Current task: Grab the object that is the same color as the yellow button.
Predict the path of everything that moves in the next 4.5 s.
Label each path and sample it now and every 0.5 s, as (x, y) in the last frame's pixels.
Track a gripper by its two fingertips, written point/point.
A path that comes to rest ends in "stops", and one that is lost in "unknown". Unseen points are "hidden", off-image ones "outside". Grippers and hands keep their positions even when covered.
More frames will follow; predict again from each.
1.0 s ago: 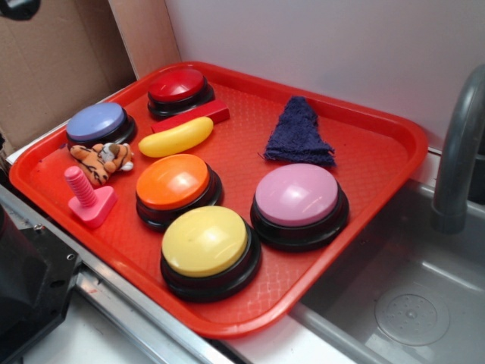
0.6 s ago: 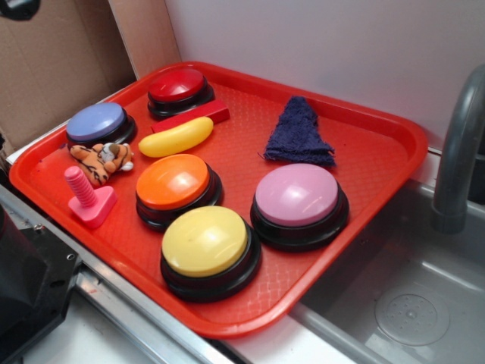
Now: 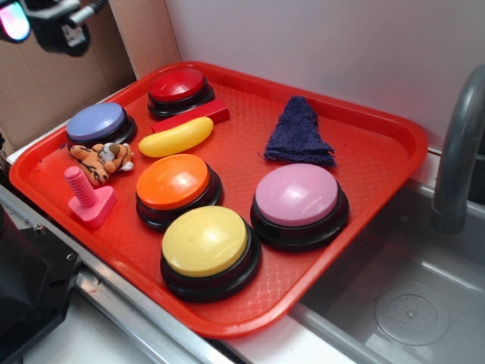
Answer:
yellow toy banana: (177, 138) (177, 138) (177, 138) (176, 139) (171, 142) (165, 151) (163, 152) (136, 121) (109, 89) (88, 64)
small plush tiger: (102, 161) (102, 161) (102, 161) (102, 161) (102, 161) (90, 165) stops
robot's right gripper: (27, 45)/(76, 55) (86, 73)/(136, 82) (125, 99)/(173, 107) (153, 129)/(197, 136) (161, 140)/(205, 145) (157, 149)/(203, 152) (150, 159)/(199, 162) (150, 152)/(182, 153) (122, 104)/(153, 105) (99, 53)/(127, 60)

